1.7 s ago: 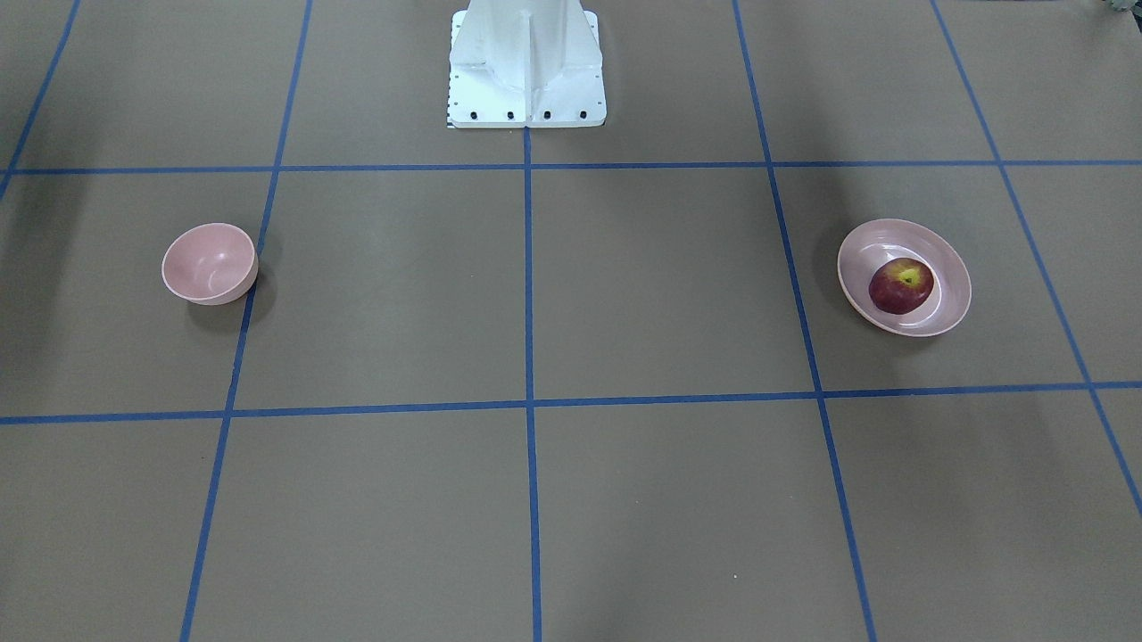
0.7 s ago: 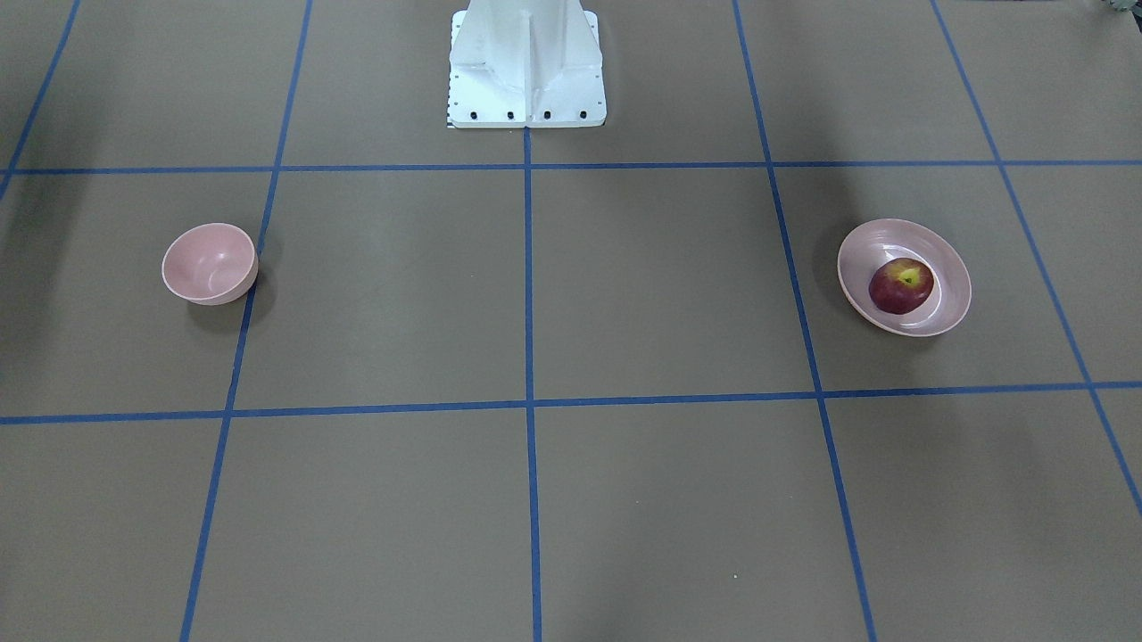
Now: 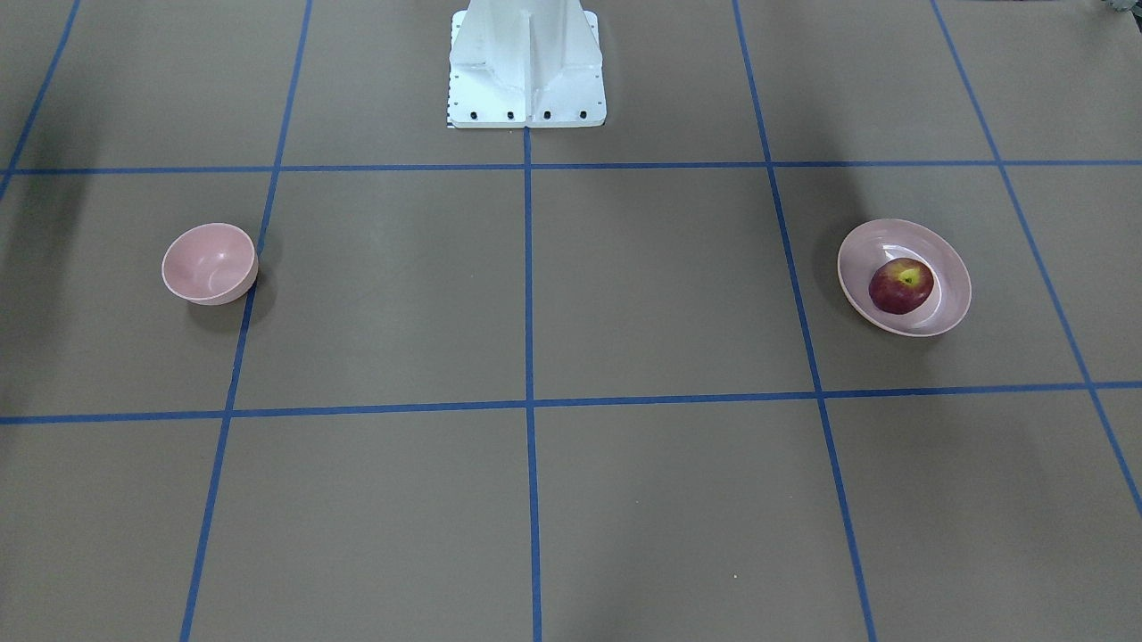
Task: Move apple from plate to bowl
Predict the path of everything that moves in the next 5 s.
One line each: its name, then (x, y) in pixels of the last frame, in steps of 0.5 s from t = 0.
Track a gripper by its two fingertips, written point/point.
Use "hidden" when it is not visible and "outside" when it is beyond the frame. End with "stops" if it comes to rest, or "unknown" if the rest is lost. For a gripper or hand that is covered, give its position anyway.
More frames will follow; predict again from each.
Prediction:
small pink bowl: (209, 264) (209, 264) (209, 264) (209, 264) (209, 264) (211, 262) (230, 265) (313, 290) (397, 315) (472, 338) (491, 348)
robot's left gripper: outside outside outside outside outside outside/(1140, 257) (1081, 284)/(1027, 274) (989, 281)/(934, 271) (962, 285)/(905, 277) (934, 285)/(877, 278) (926, 291)/(869, 286)
robot's right gripper: outside outside (123, 275)/(63, 278) (184, 275)/(124, 279) (198, 271)/(145, 276) (182, 275)/(170, 276) (189, 272)/(186, 272) (269, 303)/(266, 303) (383, 321)/(380, 321) (430, 341)/(428, 340) (450, 351)/(448, 351)

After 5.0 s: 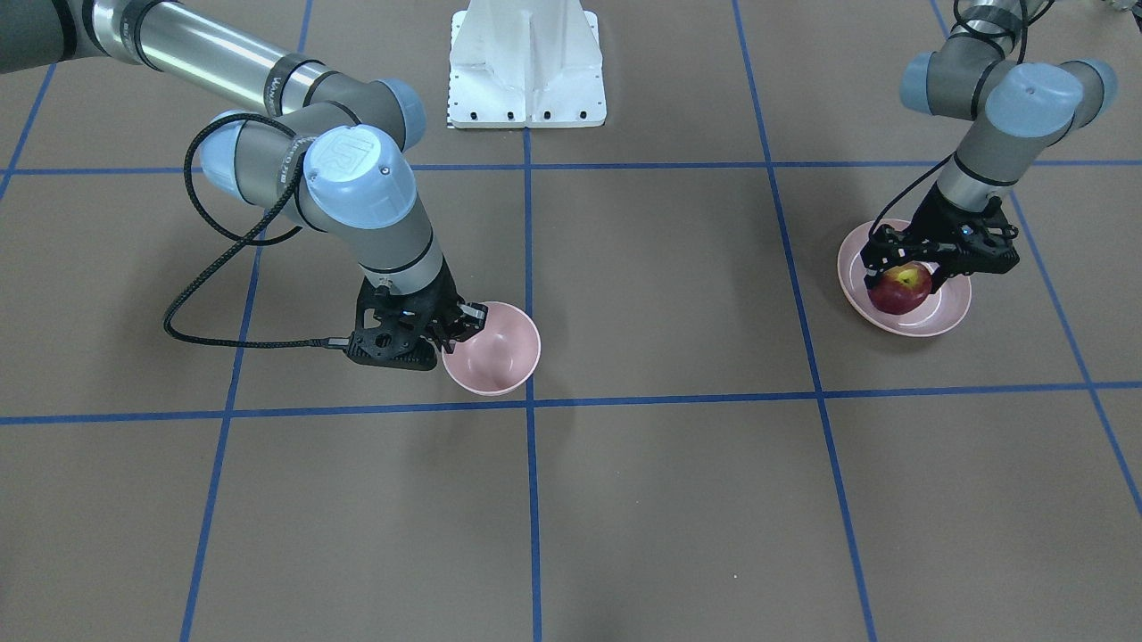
small pink bowl: (491, 348) (506, 353) (517, 358) (519, 361) stops
red and yellow apple: (899, 287) (897, 288) (895, 287) (893, 283) (892, 278) (850, 277) (711, 284) (579, 295) (525, 350) (520, 360) (518, 369)
robot's left gripper: (927, 291)/(869, 286) (923, 295)/(865, 292) (923, 296)/(865, 292) (921, 297)/(867, 294) (920, 298)/(870, 295) (902, 272)/(848, 269) (760, 247)/(702, 246) (612, 296)/(552, 300) (558, 349)/(498, 354) (550, 371)/(492, 375) (546, 373)/(489, 376)
robot's right gripper: (450, 351)/(447, 350) (464, 356)/(461, 356) (476, 364)/(474, 364) (484, 368)/(481, 368) (506, 363)/(472, 360) (427, 324)/(360, 322) (239, 291)/(170, 298) (68, 250)/outside (31, 232)/outside stops

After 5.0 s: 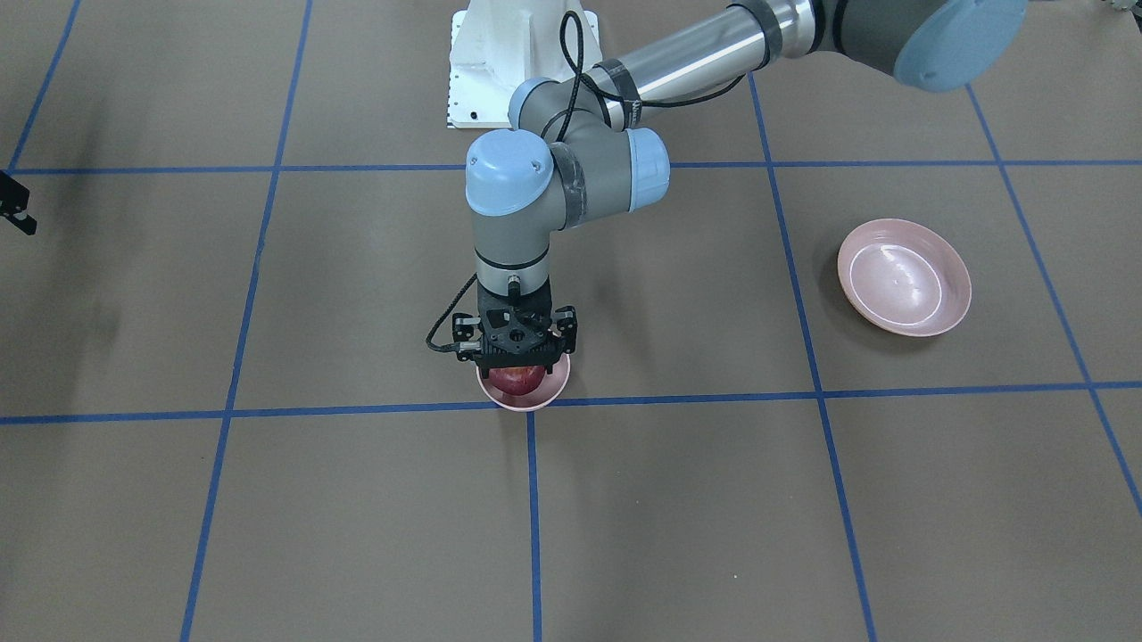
robot's left gripper: (546, 373)/(489, 376) (554, 372)/(490, 375) (629, 336)/(562, 334) (863, 276)/(788, 264) (1089, 273)/(1013, 254) outside outside outside outside outside outside
robot's right gripper: (33, 231)/outside (33, 232)/outside (33, 234)/outside (11, 251)/outside outside outside outside stops

